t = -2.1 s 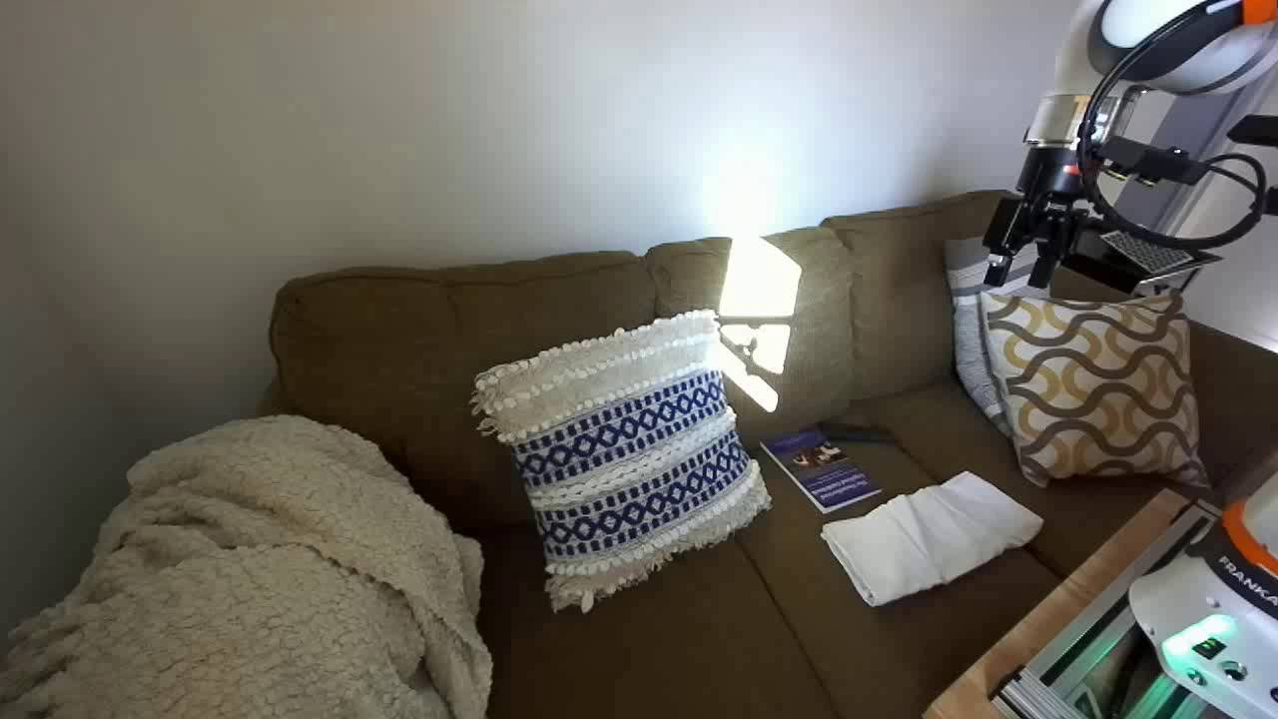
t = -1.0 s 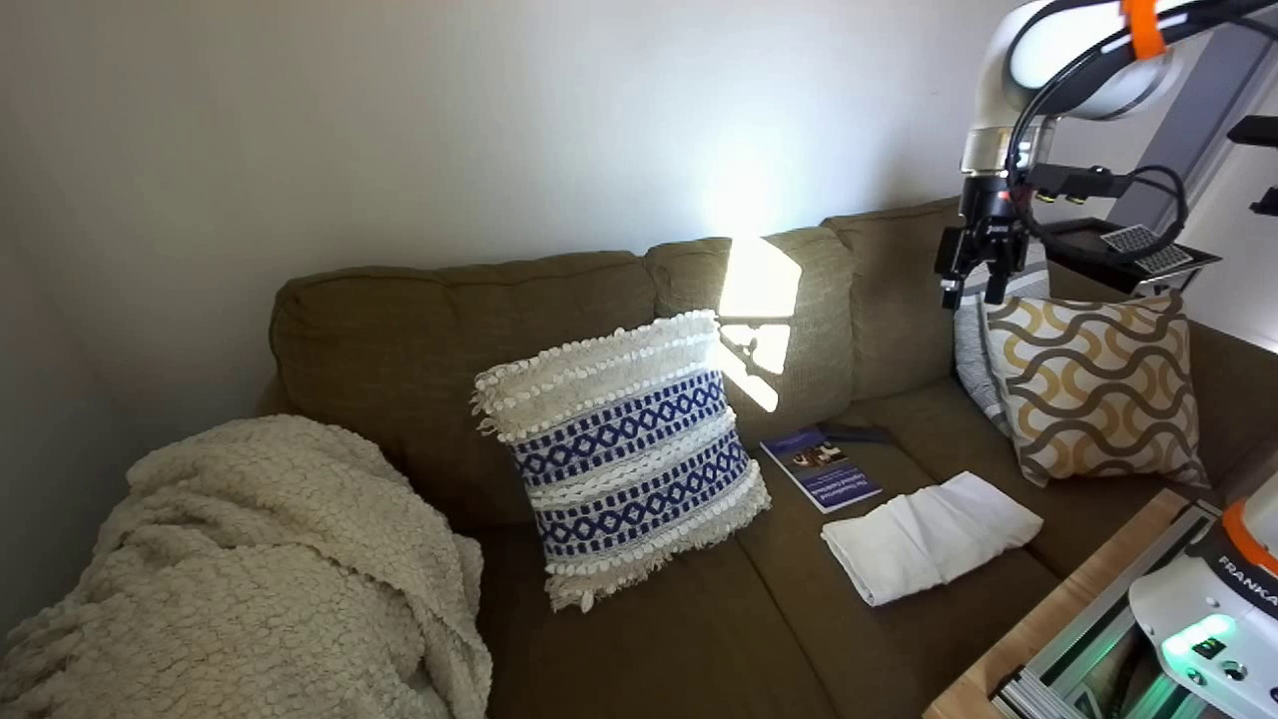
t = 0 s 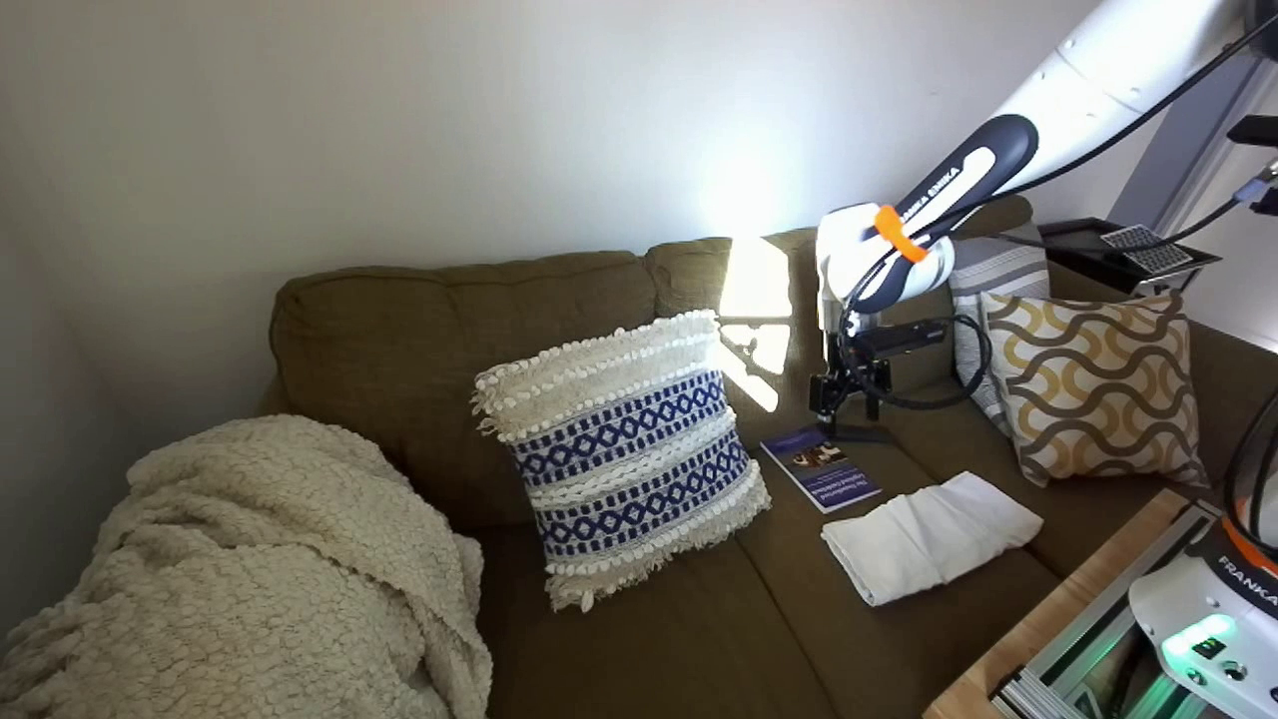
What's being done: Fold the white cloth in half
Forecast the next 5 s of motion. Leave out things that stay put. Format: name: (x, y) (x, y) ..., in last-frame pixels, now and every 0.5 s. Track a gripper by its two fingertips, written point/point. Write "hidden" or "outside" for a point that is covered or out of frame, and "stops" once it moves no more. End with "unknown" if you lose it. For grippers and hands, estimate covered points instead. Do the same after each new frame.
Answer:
white cloth: (931, 537) (931, 537) (931, 537) (931, 537) (931, 537) (931, 537) (931, 537) (931, 537) (930, 537) (927, 535) (889, 532)
gripper: (870, 418)/(832, 433) (865, 424)/(827, 439) (856, 464)/(821, 484) (846, 513)/(812, 536) (836, 530)/(803, 554) (844, 542)/(812, 567) (850, 553)/(825, 571) (839, 561)/(834, 565) (837, 554)/(834, 556) (831, 541)/(828, 543) (788, 523)/(785, 525)

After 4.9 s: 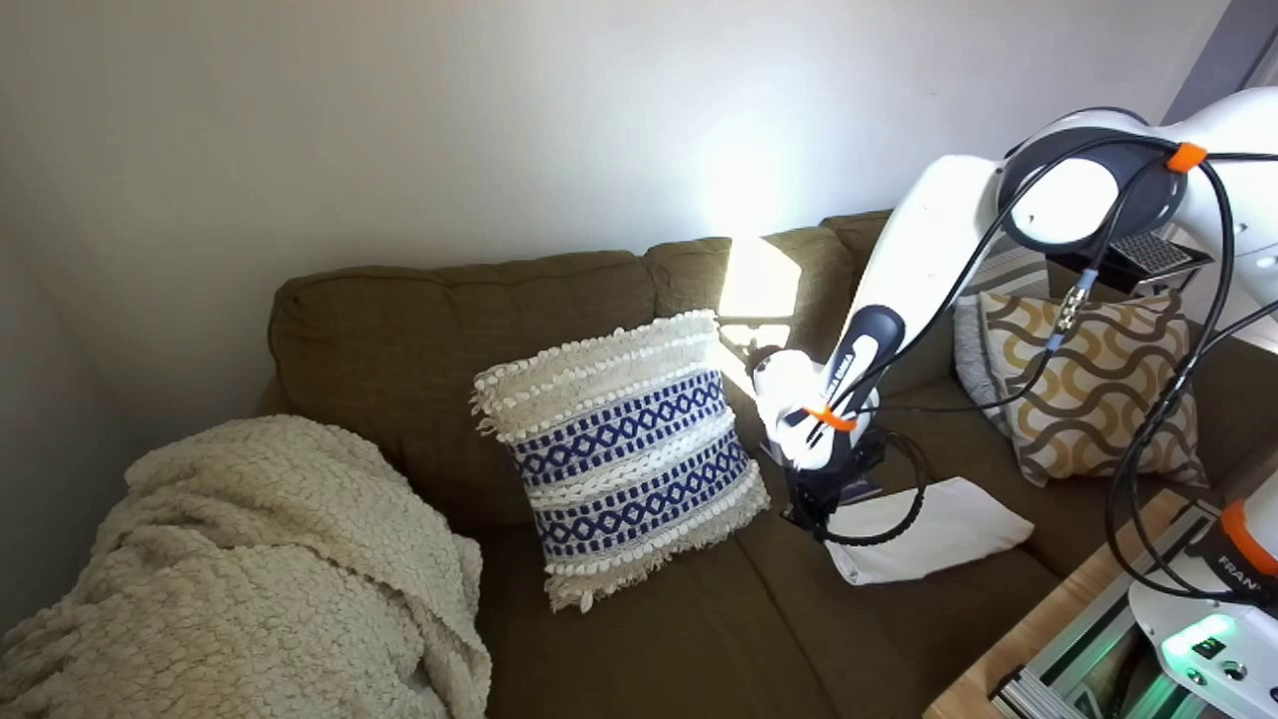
white cloth: (923, 533) (830, 529) (818, 531) (826, 535) (831, 536) (836, 537) (842, 537) (849, 535) stops
gripper: (820, 536)/(818, 538) (718, 487)/(715, 489) (721, 484)/(718, 486) (752, 508)/(749, 510) (796, 509)/(794, 511) (824, 502)/(822, 504) (834, 503)/(832, 506) (881, 510)/(879, 512) (906, 500)/(904, 503) (899, 499)/(891, 506) (912, 488)/(885, 511)

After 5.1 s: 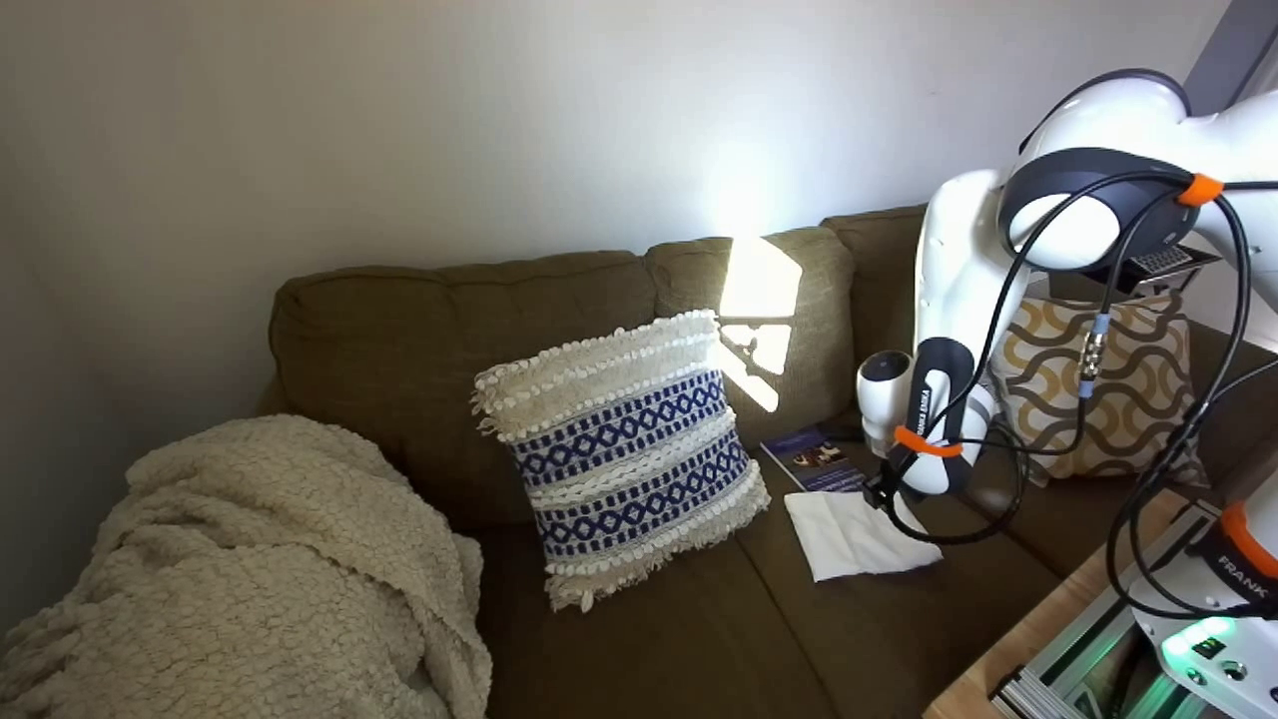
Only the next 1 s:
gripper: (914, 486)/(884, 510) (953, 476)/(910, 495) (942, 441)/(896, 453)

